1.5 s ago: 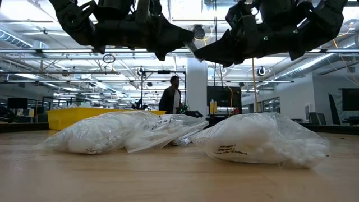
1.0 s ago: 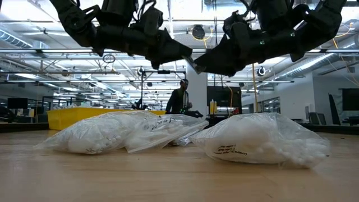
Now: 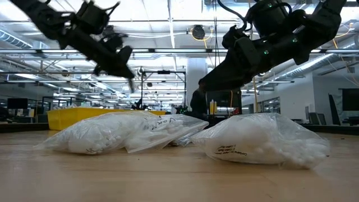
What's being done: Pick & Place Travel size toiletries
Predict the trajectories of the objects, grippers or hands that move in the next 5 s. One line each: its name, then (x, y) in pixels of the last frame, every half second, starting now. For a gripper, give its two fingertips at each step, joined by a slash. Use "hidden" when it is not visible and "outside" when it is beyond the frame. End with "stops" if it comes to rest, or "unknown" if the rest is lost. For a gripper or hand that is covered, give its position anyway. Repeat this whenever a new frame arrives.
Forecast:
small clear-wrapped toiletry packet: (183, 141) (183, 141) (183, 141) (183, 141) (183, 141) (185, 141) (186, 138) (189, 116) (190, 67) (192, 43) (193, 33)
clear plastic bag of cotton balls: (99, 133) (99, 133) (99, 133) (99, 133) (96, 134) (95, 134) (96, 133) (86, 132) (84, 133) stops
clear plastic bag of white toiletries: (162, 131) (162, 131) (162, 131) (162, 131) (159, 130) (160, 131) (153, 128) (139, 123) (140, 127) stops
robot's left gripper: (132, 79)/(133, 79) (109, 96)/(114, 94) (106, 97)/(119, 92) (108, 97)/(121, 91) (110, 97)/(123, 90) (110, 97)/(123, 90) (110, 97)/(123, 90) (110, 99)/(124, 92) (132, 79)/(139, 67) (142, 61)/(140, 53) (170, 44)/(167, 34)
robot's right gripper: (201, 79)/(203, 88) (199, 72)/(201, 83) (199, 72)/(201, 83) (201, 90)/(195, 98) (196, 137)/(185, 139) (212, 140)/(201, 140) (208, 140)/(205, 140) (210, 115)/(208, 115) (195, 55)/(195, 55) (203, 47)/(203, 47) (203, 38)/(202, 40)

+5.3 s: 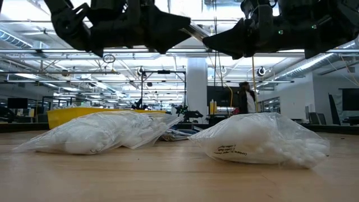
small clear-wrapped toiletry packet: (194, 30) (195, 30) (195, 29) (194, 49) (153, 80) (116, 98) (110, 102) hidden hidden hidden hidden
small clear-wrapped toiletry packet: (172, 136) (172, 136) (172, 136) (172, 136) (172, 136) (172, 136) (172, 136) (172, 136) (171, 136) (171, 136) (190, 135)
robot's left gripper: (195, 33)/(192, 22) (198, 32)/(196, 24) (198, 31)/(198, 31) (195, 48)/(195, 48) (156, 79)/(156, 79) (118, 97)/(119, 97) (109, 101)/(117, 100) (113, 101)/(126, 96) (129, 92)/(138, 85) (143, 76)/(149, 66) (143, 76)/(149, 66)
robot's right gripper: (203, 39)/(202, 40) (203, 41)/(202, 42) (203, 42)/(203, 43) (207, 73)/(209, 74) (209, 84)/(212, 87) (208, 81)/(211, 84) (208, 82)/(211, 85) (209, 78)/(209, 83) (198, 71)/(194, 79) (175, 125)/(173, 125) (207, 140)/(199, 140)

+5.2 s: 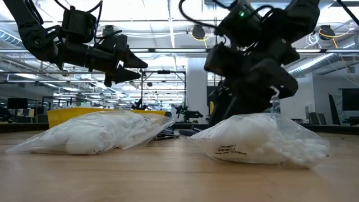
small clear-wrapped toiletry packet: (203, 134) (202, 134) (201, 134) (201, 134) (207, 130) (198, 63) (198, 43) (201, 39) (202, 39) (201, 44) (199, 48)
robot's left gripper: (143, 76)/(149, 67) (143, 77)/(149, 67) (143, 77)/(149, 67) (143, 77)/(149, 68) (143, 77)/(149, 68) (152, 60)/(152, 54) (176, 32)/(176, 22) (199, 29)/(198, 17) (207, 27)/(207, 15) (207, 24)/(207, 20) (205, 31)/(206, 30)
robot's right gripper: (215, 128)/(205, 130) (212, 141)/(200, 133) (209, 146)/(201, 139) (227, 157)/(220, 152) (216, 142)/(214, 141) (184, 48)/(184, 49) (200, 29)/(199, 30) (200, 28)/(199, 29) (199, 30)/(199, 32) (199, 31)/(199, 32) (199, 68)/(199, 71)

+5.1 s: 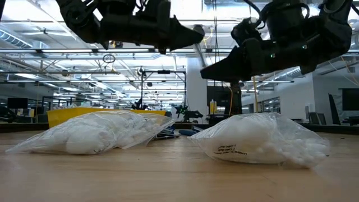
small clear-wrapped toiletry packet: (199, 49) (147, 72) (114, 88) (110, 93) (109, 97) hidden hidden hidden hidden hidden hidden
robot's left gripper: (202, 39)/(202, 38) (158, 62)/(159, 62) (115, 83)/(119, 83) (112, 88)/(116, 88) (111, 95)/(115, 95) (107, 93)/(117, 92) (113, 97)/(128, 93) (115, 94)/(128, 87) (108, 94)/(109, 94) (96, 100)/(96, 100) (105, 106)/(105, 106)

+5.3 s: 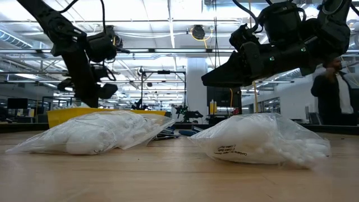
clear packet with thin sticks: (162, 136) (162, 136) (162, 136) (159, 136) (156, 136) (157, 136) (162, 137) (170, 137) (169, 137) (169, 137) (178, 128)
robot's left gripper: (96, 108)/(96, 108) (127, 90)/(128, 90) (139, 82)/(141, 81) stops
robot's right gripper: (201, 78)/(201, 82) (202, 85)/(203, 88) (183, 110)/(181, 111) (166, 137)/(168, 132) (166, 134)/(168, 131) (162, 150)/(162, 144) (211, 164)/(205, 161) (191, 138)/(188, 138) (176, 133)/(173, 129) (206, 175)/(201, 170) (217, 167)/(214, 166)

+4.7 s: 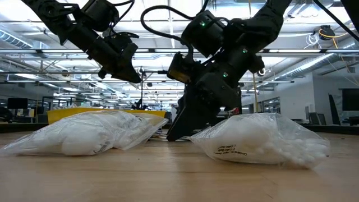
clear packet with thin sticks: (169, 137) (197, 110) (219, 61) (221, 39) (221, 35) (221, 34) (222, 35) (179, 53) (132, 75) (111, 94) hidden
robot's left gripper: (140, 82)/(141, 82) (140, 82)/(141, 82) (150, 71)/(151, 71) (177, 48)/(181, 42) (210, 37)/(213, 26) (222, 24)/(224, 11) (222, 21)/(223, 20) (200, 37)/(201, 36) (132, 74)/(133, 74) (110, 89)/(119, 87) (107, 92)/(123, 87)
robot's right gripper: (209, 176)/(205, 173) (219, 132)/(216, 132) (213, 54)/(212, 55) (220, 38)/(219, 40) (220, 34)/(219, 36) (220, 35)/(219, 37) (220, 34)/(219, 36) (220, 53)/(219, 60) (220, 51)/(219, 60) (219, 53)/(219, 62) (218, 57)/(218, 67)

